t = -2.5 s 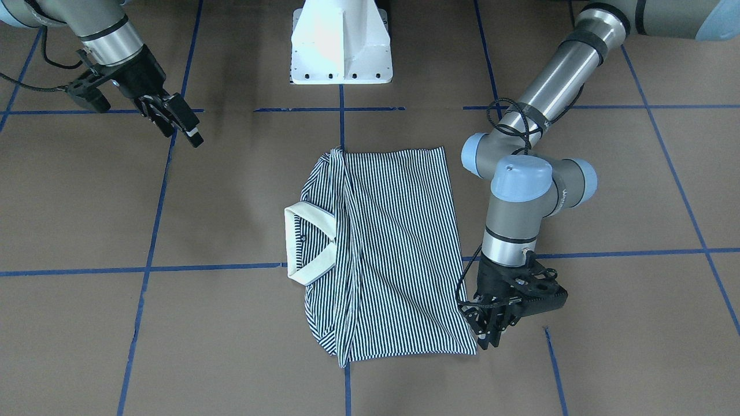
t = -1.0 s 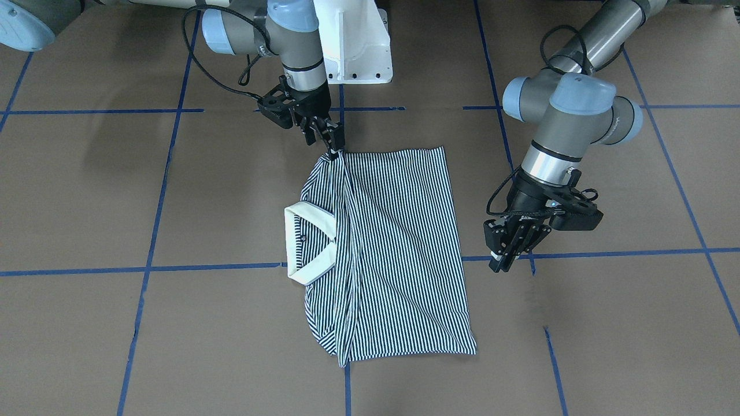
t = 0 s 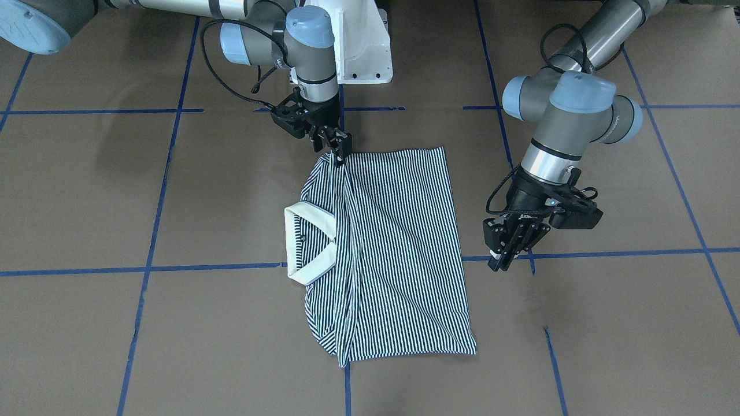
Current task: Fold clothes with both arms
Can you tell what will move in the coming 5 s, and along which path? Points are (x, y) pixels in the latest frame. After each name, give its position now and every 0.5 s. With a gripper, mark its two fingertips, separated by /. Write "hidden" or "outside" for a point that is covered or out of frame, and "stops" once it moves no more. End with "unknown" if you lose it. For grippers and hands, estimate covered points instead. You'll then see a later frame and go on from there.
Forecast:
striped shirt with white collar: (382, 254) (382, 254) (380, 250) (378, 246) (376, 242) (376, 242) (376, 242) (373, 234) (365, 214) (362, 209) (363, 220)
robot's left gripper: (501, 271)/(492, 272) (500, 271)/(492, 271) (499, 269)/(490, 270) (480, 246)/(472, 247) (433, 156)/(425, 157) (430, 136)/(419, 139) (435, 139)/(423, 144) (430, 142)/(428, 143) (423, 132)/(423, 133) (416, 95)/(416, 95) (426, 151)/(425, 151)
robot's right gripper: (340, 165)/(320, 152) (337, 163)/(324, 154) (333, 156)/(332, 155) (328, 149)/(327, 149) (319, 143)/(319, 142) (319, 143)/(318, 143) (319, 142)/(318, 142) (319, 142)/(318, 141) (314, 136)/(314, 136) (296, 102)/(295, 102) (303, 166)/(302, 166)

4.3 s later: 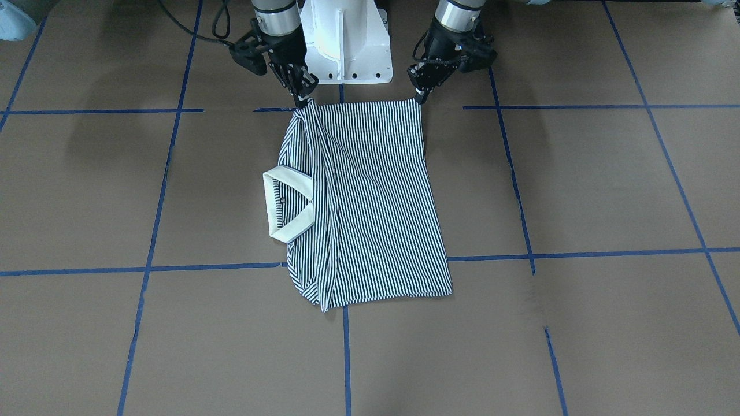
striped shirt with white collar: (361, 203) (362, 215) (364, 226) (365, 238) (364, 254) (363, 260) stops
robot's left gripper: (419, 107)/(418, 107) (418, 119)/(418, 119) (436, 186)/(435, 186) (444, 249)/(444, 249) (468, 297)/(462, 299) (455, 289)/(443, 292) (414, 272)/(413, 272) (408, 299)/(408, 299) (441, 333)/(440, 333) (499, 300)/(499, 300) (662, 279)/(661, 278)
robot's right gripper: (304, 110)/(303, 110) (294, 131)/(293, 130) (316, 206)/(315, 205) (324, 264)/(323, 263) (317, 314)/(310, 308) (327, 323)/(295, 302) (316, 320)/(280, 297) (306, 318)/(271, 295) (295, 317)/(260, 294) (218, 332)/(180, 312) (45, 329)/outside

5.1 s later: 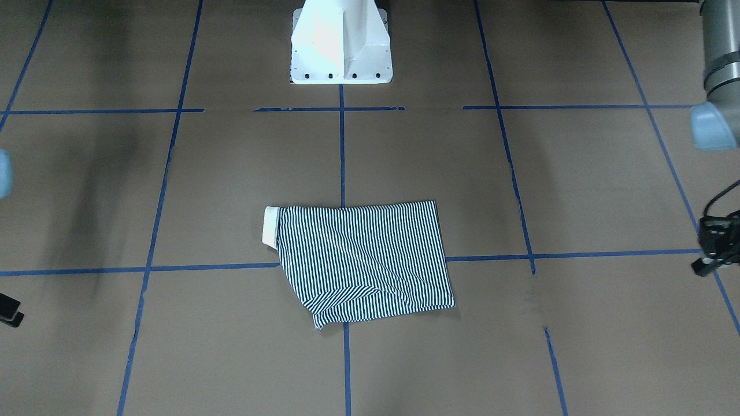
robot's left gripper: (693, 276)/(693, 275) outside outside outside outside outside outside outside outside outside outside
robot's right gripper: (23, 324)/outside outside outside outside outside outside outside outside outside outside outside

